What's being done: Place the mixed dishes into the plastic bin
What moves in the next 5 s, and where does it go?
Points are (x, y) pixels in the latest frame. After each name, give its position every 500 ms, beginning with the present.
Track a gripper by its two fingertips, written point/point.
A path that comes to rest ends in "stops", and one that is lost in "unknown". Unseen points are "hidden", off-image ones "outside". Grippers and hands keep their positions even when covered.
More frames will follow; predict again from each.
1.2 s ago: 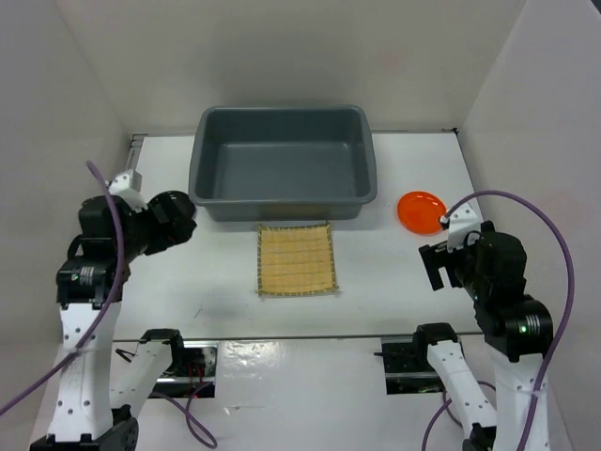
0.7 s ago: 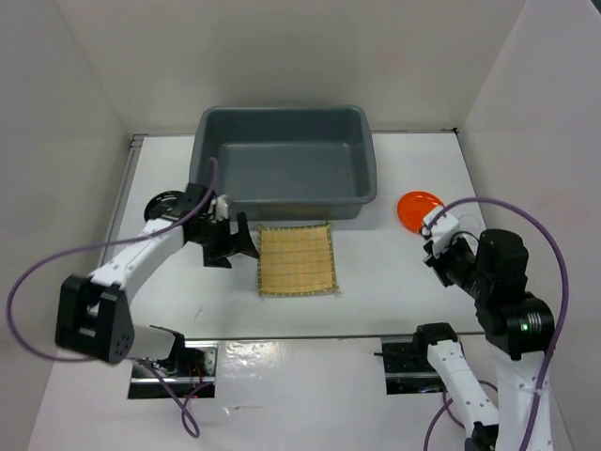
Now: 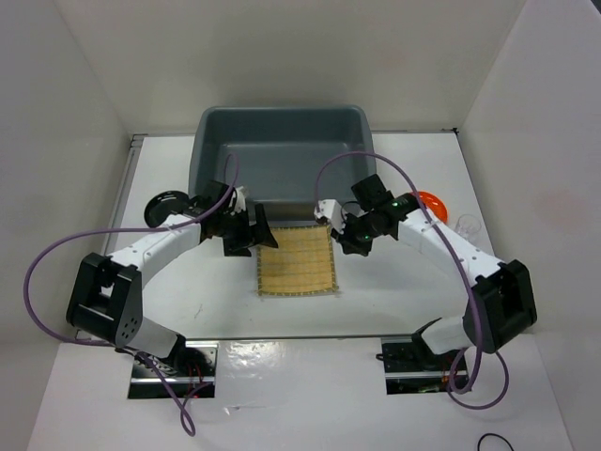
woven bamboo mat: (297, 259) (295, 259) (291, 259) (291, 261) (291, 261) (291, 261) (292, 261) (294, 261) (294, 252) (303, 211) (316, 159)
robot's left gripper: (251, 254)/(276, 245) (250, 250)/(273, 240) (252, 250)/(274, 241) (229, 269)/(253, 257) (237, 306)/(259, 290) (247, 299)/(268, 284) (251, 290)/(271, 276) (276, 277)/(276, 277) (263, 279)/(264, 279) (274, 218)/(275, 218) (279, 207)/(279, 206)
robot's right gripper: (344, 253)/(344, 253) (331, 269)/(331, 269) (330, 266)/(330, 266) (330, 256)/(330, 256) (330, 268)/(330, 268) (322, 268)/(322, 268) (319, 274)/(319, 274) (324, 273)/(324, 273) (345, 238)/(345, 238) (394, 240)/(408, 231) (403, 241)/(418, 234)

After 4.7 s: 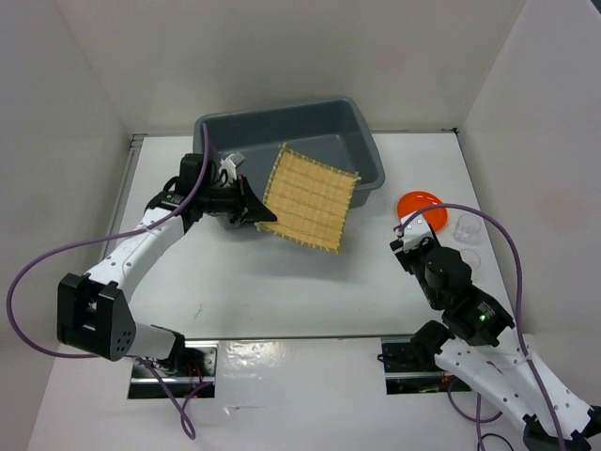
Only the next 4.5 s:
woven bamboo mat: (309, 198) (319, 142) (318, 149) (318, 155) (317, 159) (317, 162) (317, 162) (317, 161) (312, 155) (312, 155)
robot's left gripper: (275, 218)/(276, 218) (292, 155)/(292, 154) (296, 158)/(296, 157) (297, 165)/(310, 145) (282, 137)/(303, 121) (245, 130)/(277, 121) (195, 201)/(229, 190) (188, 227)/(219, 213) stops
robot's right gripper: (401, 239)/(417, 231) (402, 242)/(418, 235) (403, 243)/(418, 236) (402, 244)/(421, 235) (395, 248)/(428, 233) (409, 225)/(436, 206) (402, 235)/(422, 216) (401, 238)/(418, 222) (402, 225)/(409, 218) (405, 222)/(405, 222)

